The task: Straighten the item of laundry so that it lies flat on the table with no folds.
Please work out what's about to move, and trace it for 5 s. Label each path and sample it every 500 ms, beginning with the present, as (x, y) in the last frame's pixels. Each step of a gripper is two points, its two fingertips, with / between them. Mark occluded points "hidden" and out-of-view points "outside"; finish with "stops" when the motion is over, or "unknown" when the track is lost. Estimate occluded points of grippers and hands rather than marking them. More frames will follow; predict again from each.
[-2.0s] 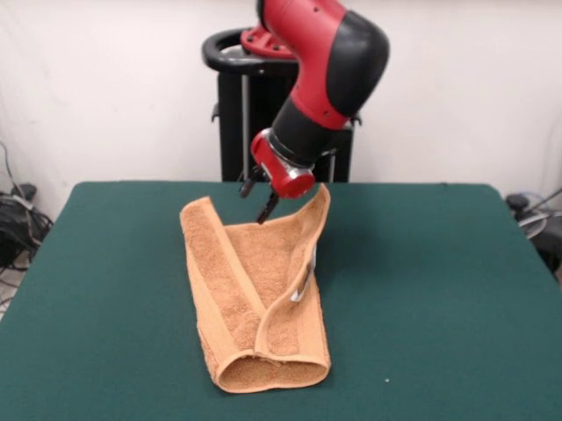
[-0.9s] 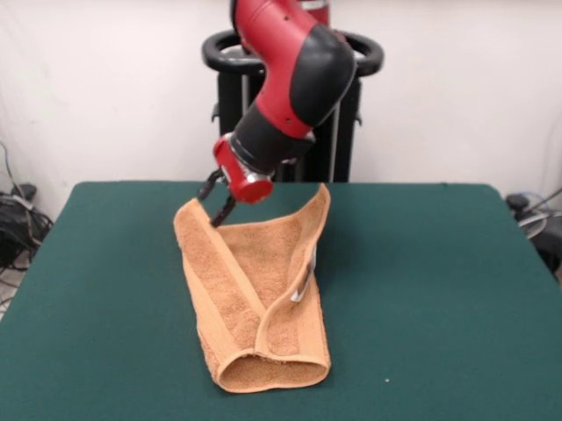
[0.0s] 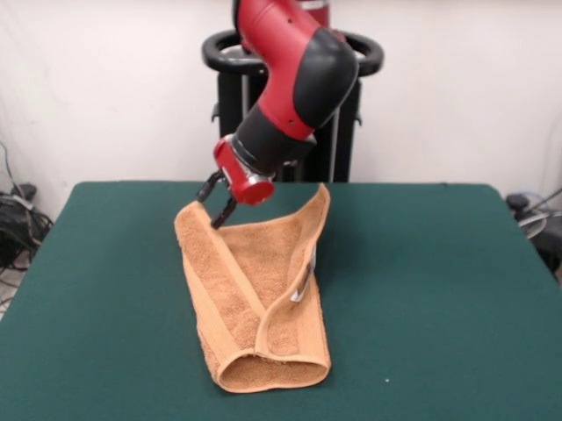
gripper: (216, 220)/(206, 201) (218, 222)/(208, 204) (223, 227)/(212, 209) (227, 231)/(216, 213) (234, 234)/(222, 217) (237, 241)/(224, 223) (214, 244)/(202, 225) (203, 246)/(191, 228) (198, 244)/(186, 226) (191, 236)/(178, 219) (194, 244)/(181, 226)

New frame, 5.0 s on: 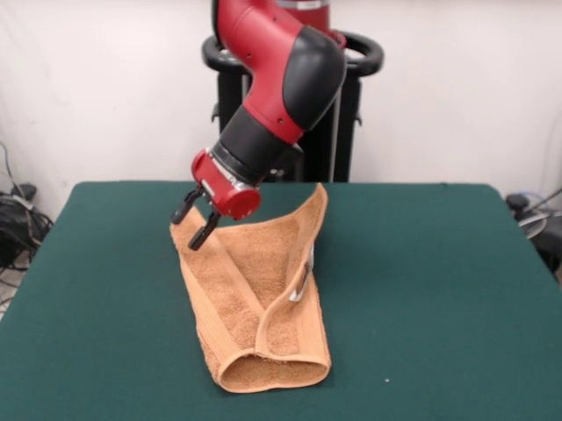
orange towel: (254, 296) (254, 296) (254, 296) (254, 296) (254, 296) (255, 296) (252, 301) (243, 306) (231, 309) (231, 308) (258, 307)
gripper: (192, 243)/(180, 225) (205, 249)/(191, 232) (227, 255)/(212, 239) (246, 272)/(231, 255) (255, 273)/(240, 257) (268, 274)/(252, 257) (257, 281)/(240, 264) (245, 285)/(228, 268) (230, 287)/(214, 270) (247, 281)/(232, 265) (319, 266)/(299, 255)

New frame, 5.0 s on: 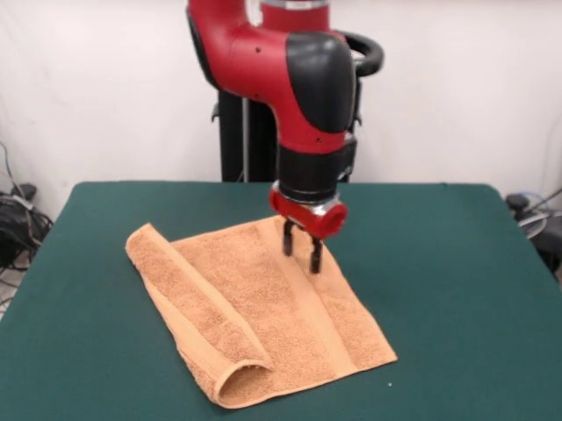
gripper: (319, 266)/(299, 255) (363, 264)/(340, 254) (369, 245)/(343, 234) (311, 240)/(285, 226) (274, 243)/(250, 228) (254, 265)/(231, 249) (231, 274)/(209, 257) (219, 278)/(199, 262) (201, 275)/(181, 258) (198, 271)/(178, 254) (204, 255)/(185, 239)

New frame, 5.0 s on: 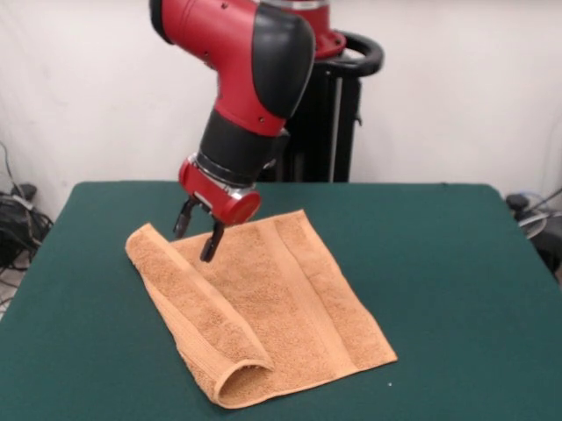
gripper: (204, 255)/(185, 239) (222, 249)/(201, 232) (226, 258)/(204, 242) (186, 265)/(165, 249) (186, 253)/(168, 236) (204, 246)/(186, 231) (203, 255)/(184, 239) (199, 259)/(180, 243) (210, 266)/(192, 251) (217, 267)/(199, 251) (213, 269)/(193, 253)

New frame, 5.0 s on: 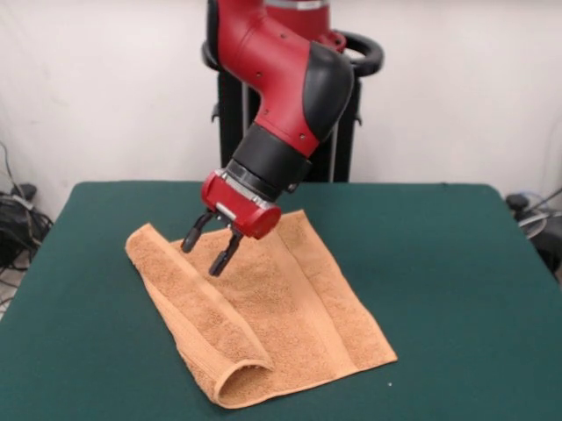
gripper: (212, 269)/(192, 253) (183, 266)/(165, 249) (188, 267)/(171, 250) (224, 256)/(207, 241) (204, 264)/(187, 249) (204, 264)/(187, 248) (206, 262)/(189, 246) (200, 263)/(183, 247) (191, 262)/(174, 246) (186, 263)/(169, 248) (180, 263)/(164, 248)

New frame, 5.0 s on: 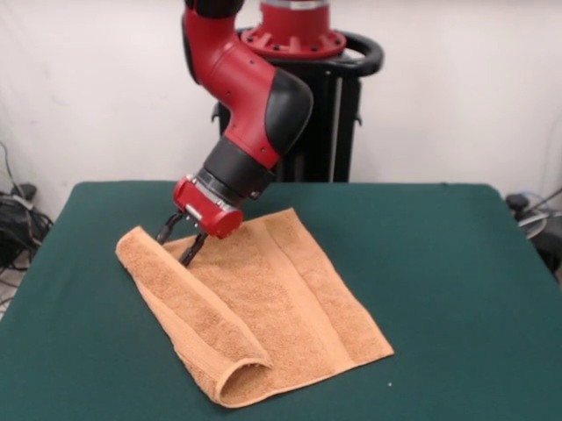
gripper: (181, 263)/(164, 248) (158, 256)/(144, 239) (145, 245)/(131, 226) (144, 245)/(131, 226) (137, 243)/(124, 224) (112, 237)/(99, 217) (130, 246)/(116, 228) (164, 256)/(150, 239) (186, 290)/(172, 271) (215, 315)/(200, 295) (240, 321)/(225, 300)

